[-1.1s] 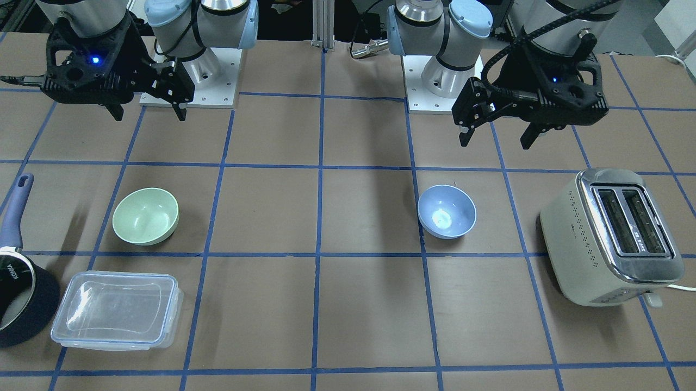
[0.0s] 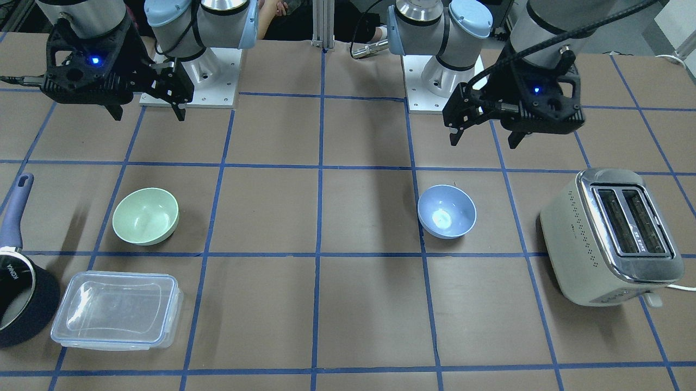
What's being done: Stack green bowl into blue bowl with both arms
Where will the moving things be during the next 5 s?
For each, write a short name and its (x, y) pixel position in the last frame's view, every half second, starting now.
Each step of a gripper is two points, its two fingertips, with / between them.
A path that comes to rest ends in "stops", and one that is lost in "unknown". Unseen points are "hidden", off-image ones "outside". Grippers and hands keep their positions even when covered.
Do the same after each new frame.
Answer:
green bowl: (146, 216) (146, 216) (146, 216) (146, 216) (146, 216) (146, 216) (135, 214) (149, 212) (199, 210) (249, 208) (281, 210)
blue bowl: (447, 212) (447, 212) (447, 212) (432, 211) (399, 208) (365, 206) (342, 210) (329, 215) (326, 219) (323, 222) (322, 224)
robot's left gripper: (509, 144)/(455, 142) (464, 183)/(420, 181) (442, 202)/(405, 201) (434, 213)/(408, 213) (412, 217)/(410, 217) (344, 211)/(342, 211) (309, 210)/(307, 210) (303, 222)/(292, 223) (334, 215)/(295, 218) (444, 194)/(395, 191) (507, 140)/(454, 136)
robot's right gripper: (181, 117)/(123, 116) (179, 117)/(122, 116) (141, 134)/(84, 133) (82, 191)/(35, 187) (119, 214)/(79, 211) (137, 221)/(111, 221) (118, 219)/(116, 219) (96, 213)/(94, 213) (118, 218)/(116, 218) (202, 216)/(199, 217) (282, 214)/(280, 214)

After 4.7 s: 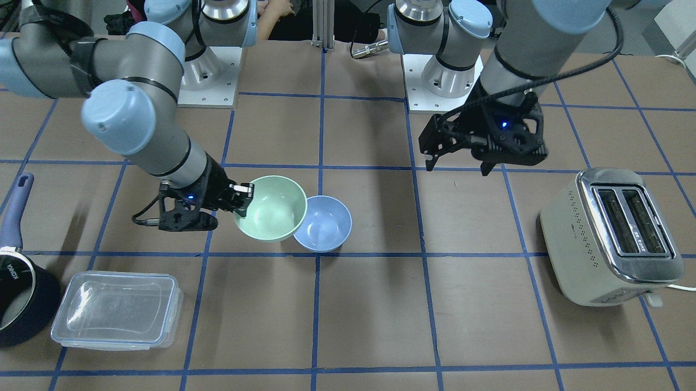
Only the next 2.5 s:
green bowl: (271, 207) (288, 212) (306, 217) (321, 220) stops
robot's left gripper: (480, 173)/(430, 168) (515, 136)/(461, 132) (522, 140)/(469, 138) stops
robot's right gripper: (243, 212)/(240, 212) (295, 215)/(293, 215) (298, 212)/(296, 212) (304, 213)/(288, 214) (282, 196)/(240, 193) (246, 160)/(196, 157)

